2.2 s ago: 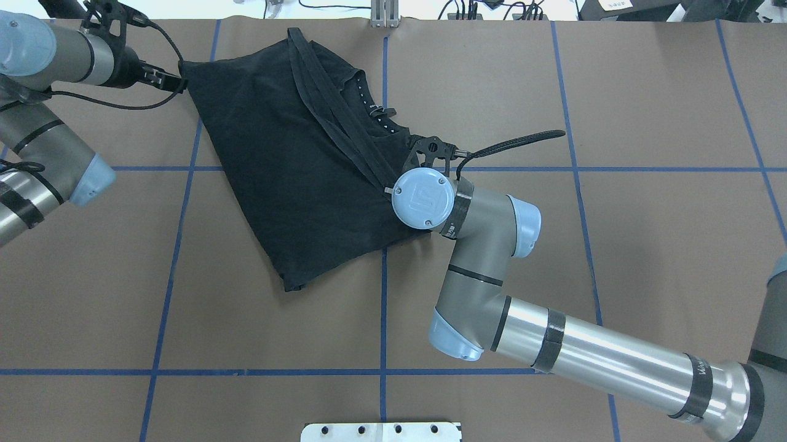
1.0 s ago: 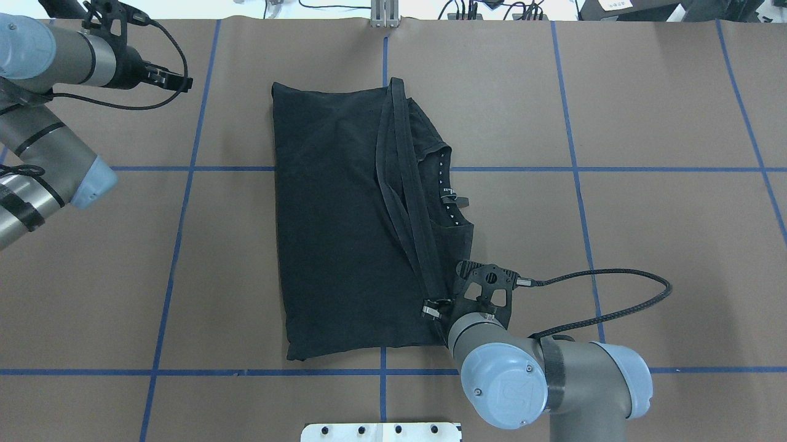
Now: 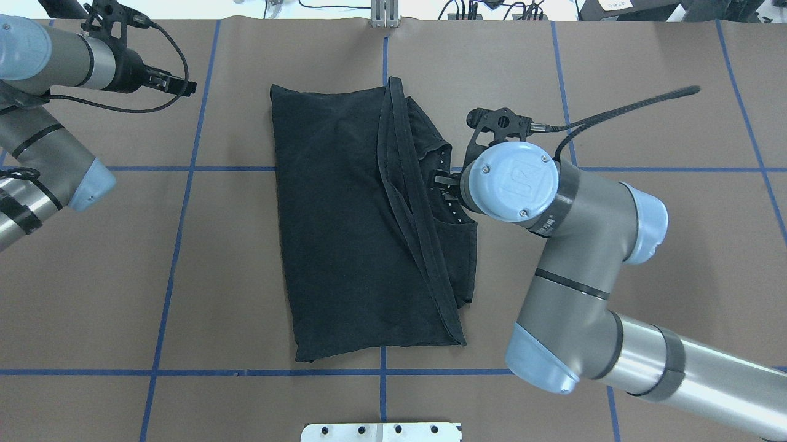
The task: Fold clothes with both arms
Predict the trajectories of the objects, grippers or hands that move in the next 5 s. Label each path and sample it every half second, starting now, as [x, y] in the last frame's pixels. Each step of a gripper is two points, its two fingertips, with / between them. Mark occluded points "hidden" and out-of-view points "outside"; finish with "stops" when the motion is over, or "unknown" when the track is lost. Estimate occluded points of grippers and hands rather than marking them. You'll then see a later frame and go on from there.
black T-shirt: [366, 222] [366, 222] [366, 222] [366, 222] [366, 222] [372, 222] [386, 220] stops
robot's right gripper: [446, 184]/[493, 193] [401, 152]/[447, 158] [376, 157]/[409, 161] [370, 183]/[392, 185] [388, 177]/[388, 177] [431, 173]/[431, 173] [469, 187]/[474, 187] [437, 185]/[477, 185] [423, 251]/[470, 255] [428, 282]/[474, 285] [444, 286]/[490, 287]

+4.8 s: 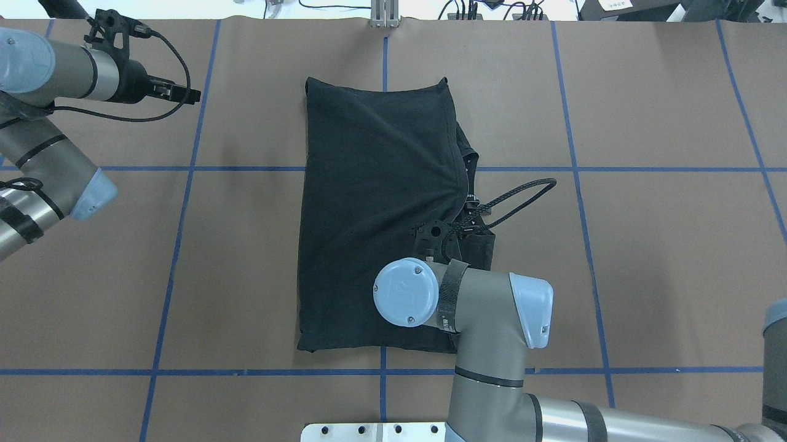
robot's left gripper: [161, 84]/[199, 96] [161, 84]/[199, 96] [162, 84]/[199, 97] [180, 93]/[218, 101] [219, 165]/[261, 170] [264, 274]/[310, 273] [271, 327]/[315, 323] [290, 345]/[319, 343] [298, 348]/[321, 346] [298, 348]/[320, 347] [306, 348]/[321, 347]
robot's right gripper: [436, 285]/[482, 287] [460, 285]/[506, 285] [489, 287]/[537, 284] [471, 266]/[522, 265] [472, 252]/[522, 253] [494, 246]/[544, 247] [498, 239]/[548, 241] stops

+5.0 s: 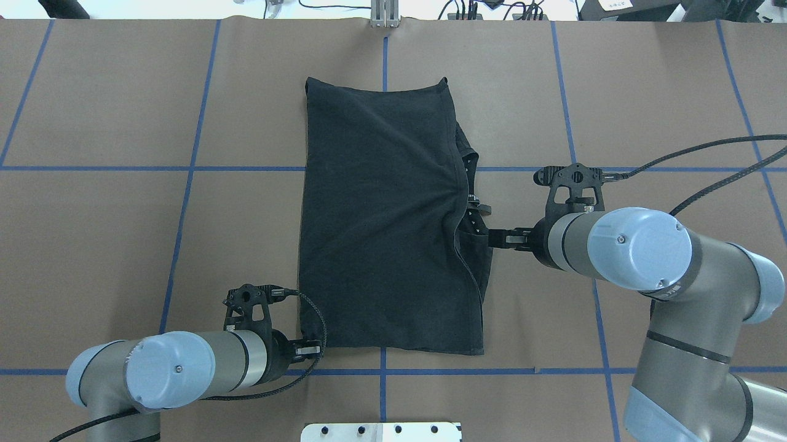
black T-shirt: [386, 220] [386, 220] [386, 220] [386, 220] [386, 220] [386, 220] [386, 220] [385, 226] [383, 241] [381, 273] [379, 253]
robot's left gripper: [305, 348]/[322, 347] [312, 343]/[313, 343] [309, 342]/[311, 342] [310, 343]/[311, 343] [311, 345]/[312, 345] [311, 346]/[312, 346] [311, 346]/[313, 346] [312, 346]/[314, 346] [312, 348]/[313, 348] [292, 376]/[294, 376] [304, 324]/[306, 324]
robot's right gripper: [500, 237]/[550, 239] [501, 238]/[551, 240] [479, 260]/[525, 270] [452, 270]/[486, 285] [458, 275]/[487, 289] [461, 279]/[487, 291] [465, 283]/[479, 290] [468, 289]/[470, 289] [467, 288]/[469, 289] [483, 314]/[485, 315] [456, 271]/[458, 272]

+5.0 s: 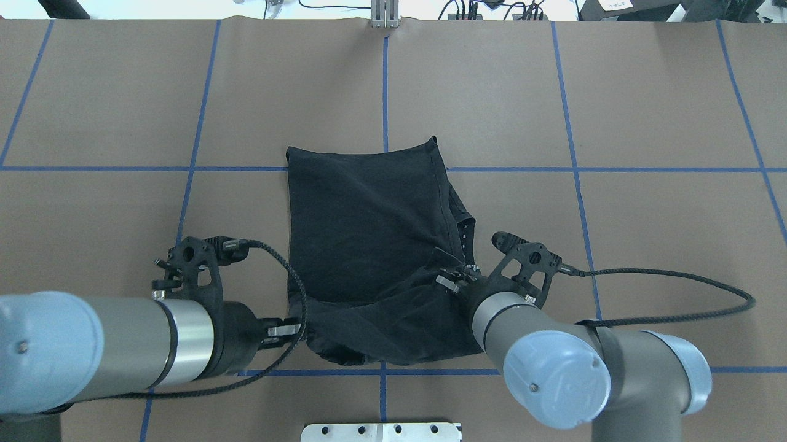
black T-shirt: [379, 255] [377, 228] [375, 214] [376, 204] [376, 198] stops
robot's left gripper: [303, 332]/[304, 332] [297, 243]/[298, 243] [285, 187]/[286, 187] [288, 155]/[290, 155] [285, 150]/[287, 150] [270, 135]/[293, 136] [217, 109]/[262, 120] [211, 107]/[256, 120] stops
robot's right gripper: [458, 276]/[460, 277] [455, 221]/[456, 222] [453, 184]/[455, 185] [442, 156]/[444, 157] [440, 146]/[443, 147] [428, 115]/[456, 126] [394, 122]/[440, 138] [360, 184]/[404, 198] [362, 189]/[389, 198] [384, 140]/[397, 144] [393, 93]/[393, 93]

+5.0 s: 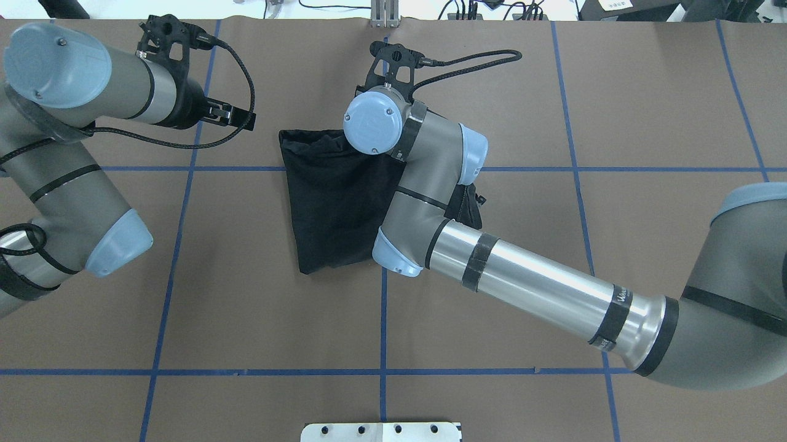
robot's left gripper: [206, 109]/[251, 122] [203, 111]/[249, 124] [159, 110]/[209, 128] [30, 78]/[83, 107] outside outside outside outside outside outside outside
robot's right gripper: [394, 96]/[394, 96] [389, 85]/[401, 89] [436, 103]/[482, 111] [568, 130]/[624, 129] [758, 155]/outside outside outside outside outside outside outside

